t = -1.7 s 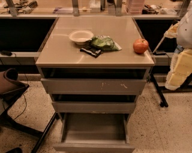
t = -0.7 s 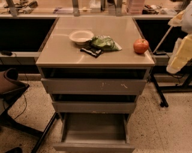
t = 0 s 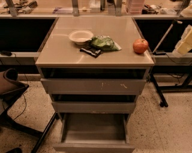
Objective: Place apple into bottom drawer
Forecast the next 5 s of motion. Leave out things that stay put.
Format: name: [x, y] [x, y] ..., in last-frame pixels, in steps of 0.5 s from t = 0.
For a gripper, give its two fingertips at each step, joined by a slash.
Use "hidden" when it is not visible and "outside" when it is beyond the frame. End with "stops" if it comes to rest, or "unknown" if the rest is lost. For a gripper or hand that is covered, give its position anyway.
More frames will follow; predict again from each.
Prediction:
robot gripper: [176, 55]/[181, 14] [174, 53]/[178, 16] [163, 49]/[166, 21] [151, 45]/[153, 27] [144, 46]/[148, 29] [138, 47]/[146, 30] [136, 50]/[146, 33] [134, 52]/[144, 36] [133, 53]/[141, 39] [132, 53]/[138, 41] [132, 52]/[136, 42]

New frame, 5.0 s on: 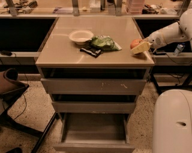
red apple: [138, 46] [148, 51] [161, 52] [176, 50] [191, 48] [184, 57] [177, 66] [163, 80] [146, 87] [126, 96] [117, 98]
robot gripper: [132, 52]/[136, 42] [143, 57]/[147, 46] [156, 58]/[160, 46] [171, 58]/[175, 44] [185, 58]/[190, 42] [174, 68]/[182, 49] [164, 79]/[174, 56] [151, 91]/[160, 69] [135, 98]/[144, 76] [117, 107]/[125, 85] [110, 109]/[117, 88]

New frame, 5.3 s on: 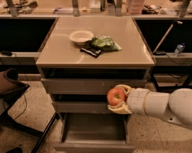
red apple: [117, 97] [116, 107] [118, 126] [123, 141] [122, 139] [119, 137] [114, 136] [114, 133] [112, 128] stops
robot gripper: [109, 107]/[116, 87] [109, 117]/[117, 98] [113, 134]/[120, 117] [118, 150]/[125, 133] [117, 148]/[124, 133] [114, 145]/[121, 130] [110, 144]/[117, 130] [109, 139]/[117, 128] [107, 133]/[114, 124] stops

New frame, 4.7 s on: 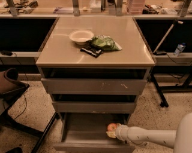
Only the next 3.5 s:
red apple: [112, 128] [112, 128] [111, 129] [110, 130] [109, 132] stops
robot gripper: [107, 133]/[114, 124] [107, 132]/[114, 124] [106, 133]/[113, 125] [105, 135]/[112, 127] [104, 136]/[111, 129] [104, 136]/[111, 129] [103, 137]/[112, 128] [101, 138]/[113, 128]

